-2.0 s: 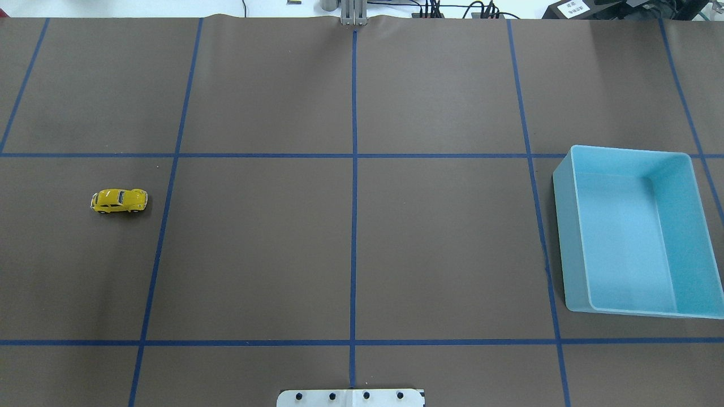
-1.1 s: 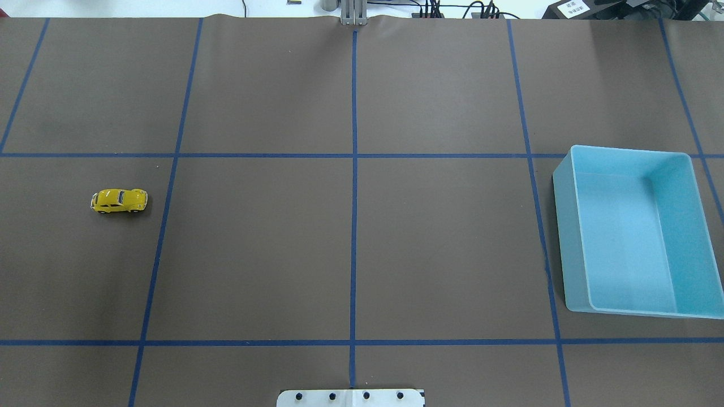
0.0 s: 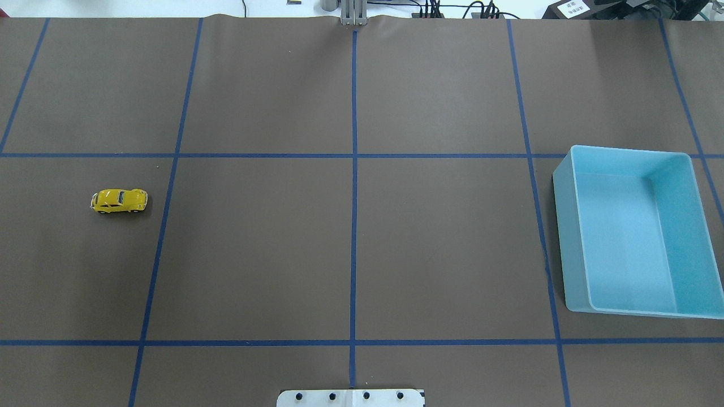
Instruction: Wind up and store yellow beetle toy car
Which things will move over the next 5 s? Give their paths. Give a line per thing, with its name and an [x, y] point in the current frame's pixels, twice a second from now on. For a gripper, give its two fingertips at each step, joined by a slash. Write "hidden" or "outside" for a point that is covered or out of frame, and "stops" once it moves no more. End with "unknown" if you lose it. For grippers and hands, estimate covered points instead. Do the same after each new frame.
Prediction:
robot's left gripper: outside outside [33, 130]/[57, 163] [73, 145]/[74, 189] [100, 158]/[94, 199] [121, 170]/[113, 210] [125, 176]/[117, 214] [125, 178]/[117, 215] [131, 186]/[123, 222] [134, 193]/[127, 219] [137, 192]/[132, 213]

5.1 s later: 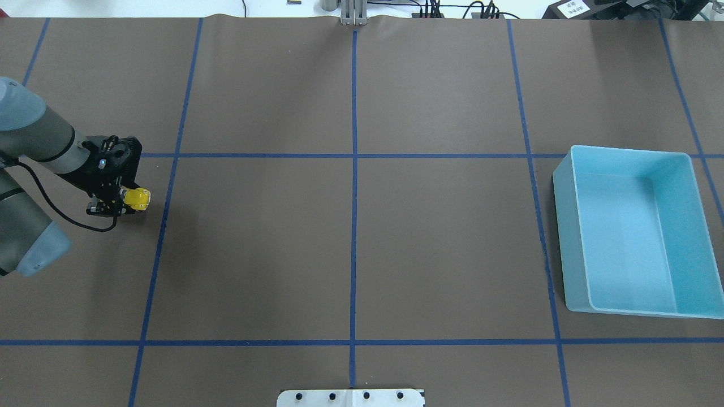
yellow beetle toy car: [122, 198] [122, 202] [122, 200] [118, 199] [116, 199] [116, 200] [111, 202] [103, 206] [77, 206] [56, 211] [42, 214]
robot's left gripper: [137, 192]/[132, 213] [137, 197]/[131, 218] [138, 195]/[132, 216] [135, 193]/[128, 214] [133, 195]/[128, 215] [133, 195]/[127, 215] [129, 198]/[123, 218] [118, 202]/[112, 222] [92, 201]/[84, 221] [70, 208]/[61, 227] [53, 211]/[44, 231]

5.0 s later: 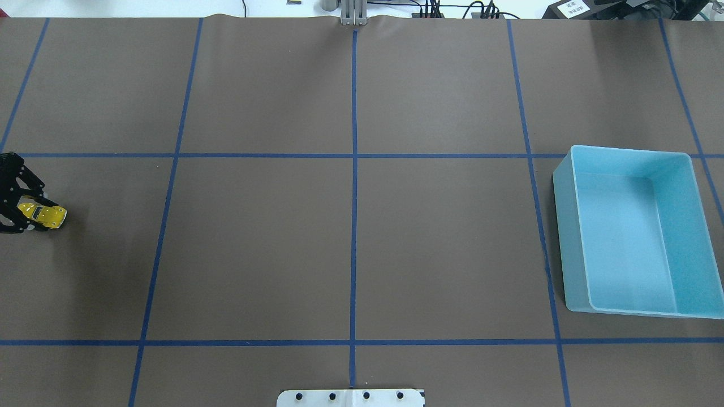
yellow beetle toy car: [42, 214] [42, 220] [161, 249] [291, 281] [400, 305] [459, 319] stops
robot's left gripper: [54, 211]/[44, 231] [37, 208]/[21, 243] [26, 207]/[9, 245] [25, 199]/[8, 237] [36, 184]/[25, 222] [41, 176]/[38, 211] [60, 154]/[72, 178] [54, 129]/[81, 142] [4, 121]/[48, 129] outside outside
robot's right gripper: outside outside outside outside outside outside outside [640, 131]/[674, 111] [551, 164]/[578, 136] [495, 225]/[519, 188] [461, 316]/[483, 271]

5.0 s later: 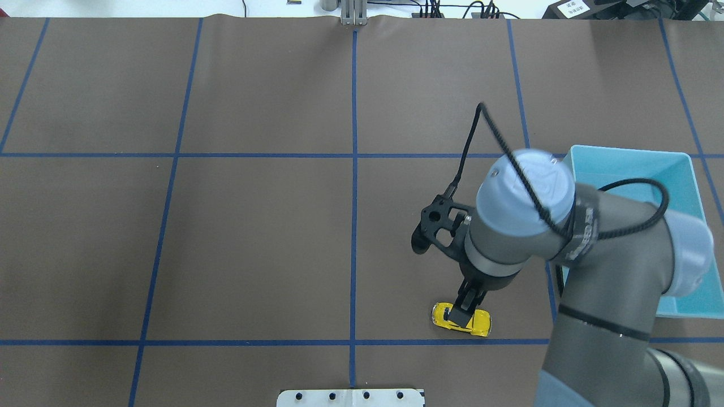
yellow beetle toy car: [462, 320] [462, 320] [462, 320] [462, 320] [462, 320] [462, 320] [460, 319] [460, 318] [493, 304] [557, 279] [591, 267]
robot's right gripper: [462, 313]/[485, 268] [460, 349]/[477, 303] [450, 350]/[464, 305] [449, 356]/[461, 311] [456, 348]/[469, 303] [465, 353]/[478, 307] [457, 350]/[469, 306] [458, 338]/[465, 311] [480, 315]/[488, 294] [556, 292]/[562, 270] [588, 286]/[592, 263]

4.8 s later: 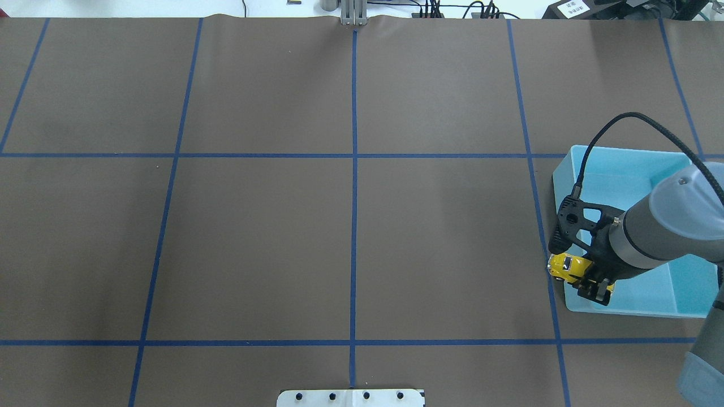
yellow beetle toy car: [580, 272] [614, 255] [627, 244] [627, 243] [625, 244] [622, 246] stops
robot's right gripper: [579, 287]/[584, 264] [616, 271]/[618, 248] [634, 257]/[634, 235] [628, 256]/[628, 236] [628, 257]/[628, 237] [625, 259]/[625, 238] [629, 266]/[630, 226] [692, 237]/[699, 197] outside outside outside

